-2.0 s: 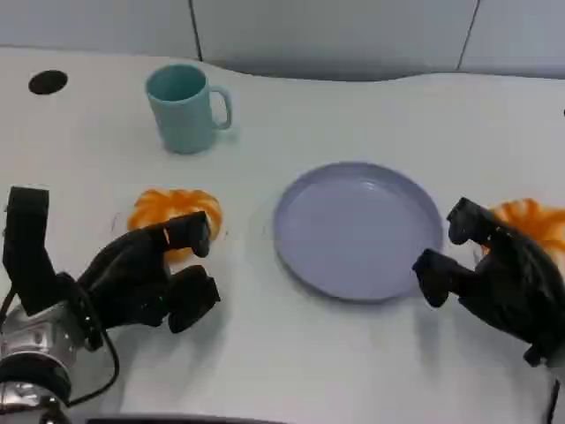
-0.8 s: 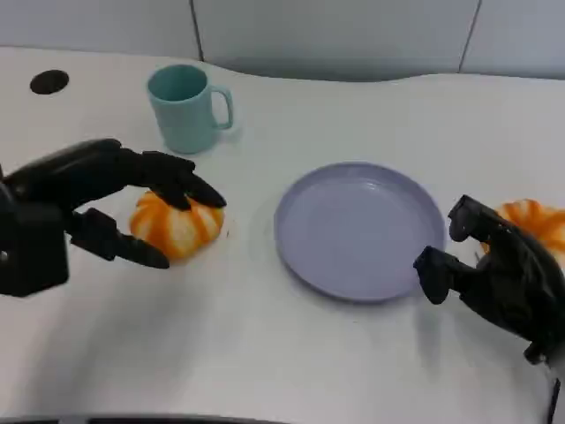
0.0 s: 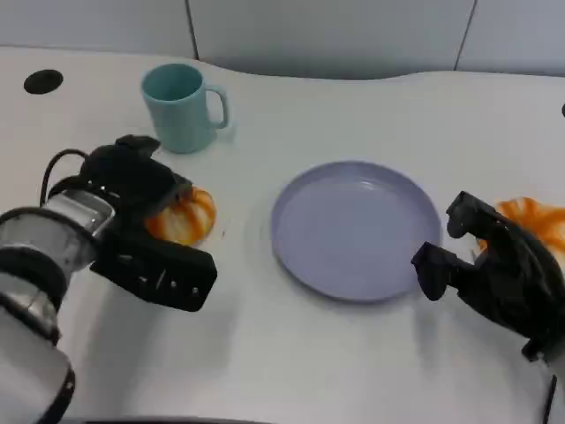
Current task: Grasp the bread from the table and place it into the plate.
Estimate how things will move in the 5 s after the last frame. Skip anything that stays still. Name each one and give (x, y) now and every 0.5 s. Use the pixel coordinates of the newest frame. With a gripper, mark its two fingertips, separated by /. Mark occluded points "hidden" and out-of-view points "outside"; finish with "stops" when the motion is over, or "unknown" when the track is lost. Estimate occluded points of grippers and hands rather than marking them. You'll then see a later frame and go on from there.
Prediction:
orange striped bread roll: (173, 216) (177, 216) (187, 208) (187, 208) (187, 208) (187, 208) (187, 208) (187, 208) (190, 208) (206, 208) (212, 208)
left gripper: (154, 237)/(190, 187) (157, 235)/(188, 188) (165, 194)/(198, 149) (166, 76)/(203, 46) (189, 100)/(229, 73) (203, 128)/(243, 103) (181, 174)/(210, 144) (167, 206)/(190, 171) (169, 215)/(194, 179) (182, 220)/(211, 182) (187, 222)/(218, 179)
right gripper: (433, 296)/(455, 233) (433, 292)/(456, 230) (437, 284)/(463, 220) (439, 282)/(466, 218) (439, 283)/(466, 219) (439, 284)/(467, 220) (443, 284)/(471, 221) (446, 283)/(475, 220) (447, 281)/(476, 219) stops

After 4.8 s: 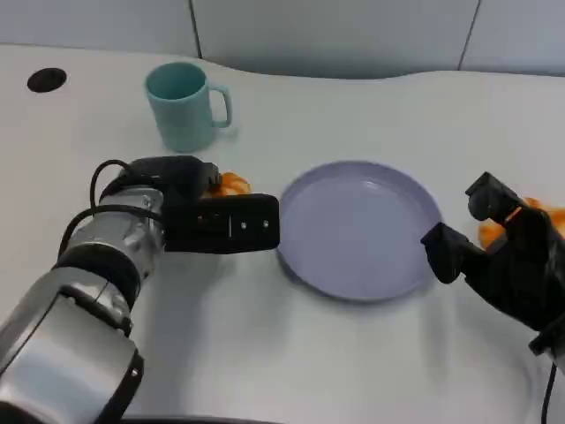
orange striped bread roll: (212, 208) (212, 208) (212, 208) (221, 208) (229, 208) (232, 208) (231, 207) (227, 192) (226, 144) (286, 134) (314, 165)
left gripper: (187, 223)/(217, 185) (188, 221)/(218, 170) (188, 220)/(218, 169) (197, 223)/(228, 174) (207, 226)/(239, 180) (212, 230)/(248, 189) (212, 231)/(250, 189) (206, 215)/(241, 177) (202, 171)/(234, 130) (254, 164)/(293, 121) (288, 171)/(323, 107)

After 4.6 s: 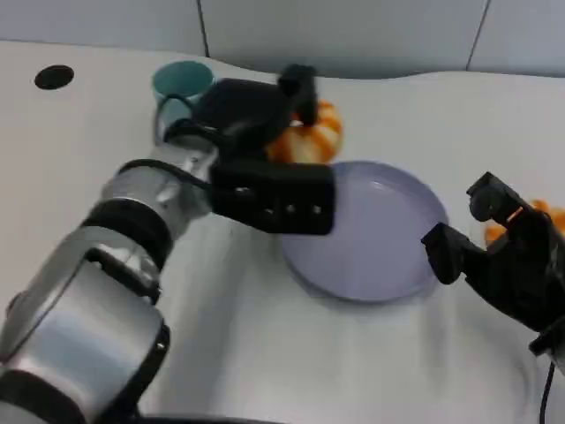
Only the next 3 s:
orange striped bread roll: (301, 134) (317, 173) (332, 211) (342, 234) stops
left gripper: (267, 164)/(308, 121) (293, 173)/(327, 103) (319, 181)/(345, 86) (205, 60)/(328, 62) (157, 149)/(256, 140) (130, 203)/(216, 189) (132, 205)/(219, 191)
right gripper: (447, 280)/(479, 216) (447, 281)/(480, 217) (447, 281)/(480, 218) (443, 282)/(475, 218) (440, 285)/(469, 222) stops

